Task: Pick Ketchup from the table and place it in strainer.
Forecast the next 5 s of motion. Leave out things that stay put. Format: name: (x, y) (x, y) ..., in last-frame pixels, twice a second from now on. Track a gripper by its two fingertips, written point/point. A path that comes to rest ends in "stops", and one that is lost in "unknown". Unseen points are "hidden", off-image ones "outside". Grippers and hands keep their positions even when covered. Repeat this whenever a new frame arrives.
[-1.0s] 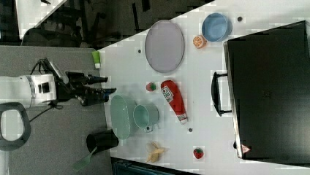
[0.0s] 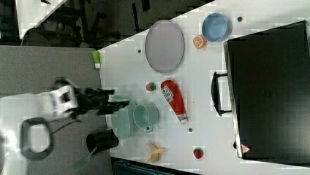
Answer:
red ketchup bottle: (174, 101) (174, 101) (174, 101) (174, 101) (171, 98) (162, 95) (133, 94) (120, 99) (110, 109) (110, 116) (123, 118)
black robot gripper: (114, 91)/(129, 102) (139, 93)/(150, 100) (165, 95)/(170, 97) (177, 98)/(183, 100) (174, 97)/(180, 98) (165, 96)/(171, 97) (135, 96)/(141, 97) (122, 102)/(128, 102) (113, 113)/(118, 112) (112, 120)/(116, 120) (123, 122)/(127, 122)

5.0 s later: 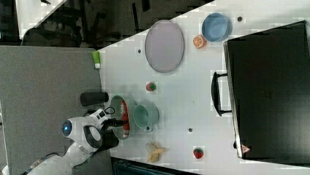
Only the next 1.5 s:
black robot gripper: (124, 122)/(128, 122) (119, 113)/(126, 118) (115, 101)/(125, 113) (112, 90)/(124, 109)

